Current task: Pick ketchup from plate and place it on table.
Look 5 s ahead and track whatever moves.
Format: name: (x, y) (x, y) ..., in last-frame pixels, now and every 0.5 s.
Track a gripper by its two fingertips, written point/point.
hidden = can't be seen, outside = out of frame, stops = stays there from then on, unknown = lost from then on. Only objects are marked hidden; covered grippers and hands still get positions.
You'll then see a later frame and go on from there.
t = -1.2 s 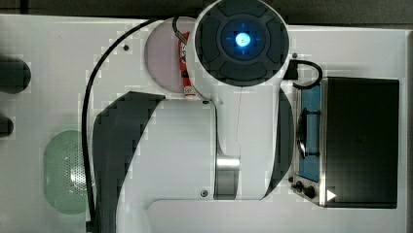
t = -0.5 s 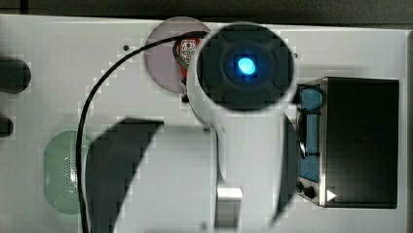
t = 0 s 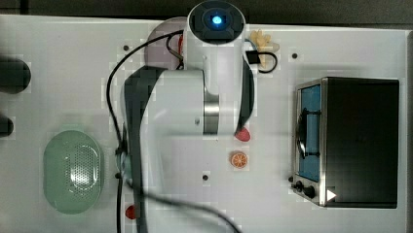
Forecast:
red ketchup bottle: (189, 63) (189, 63) hidden hidden hidden hidden hidden hidden hidden hidden (221, 147)
gripper: (220, 104)/(190, 85) (217, 95)/(187, 86) (212, 80)/(184, 73) (207, 70)/(181, 66) (206, 69)/(181, 65) (204, 62)/(185, 59) (206, 66)/(188, 63) (211, 64)/(187, 59) (250, 75)/(222, 66) (246, 127)/(224, 118) (232, 148)/(213, 141)

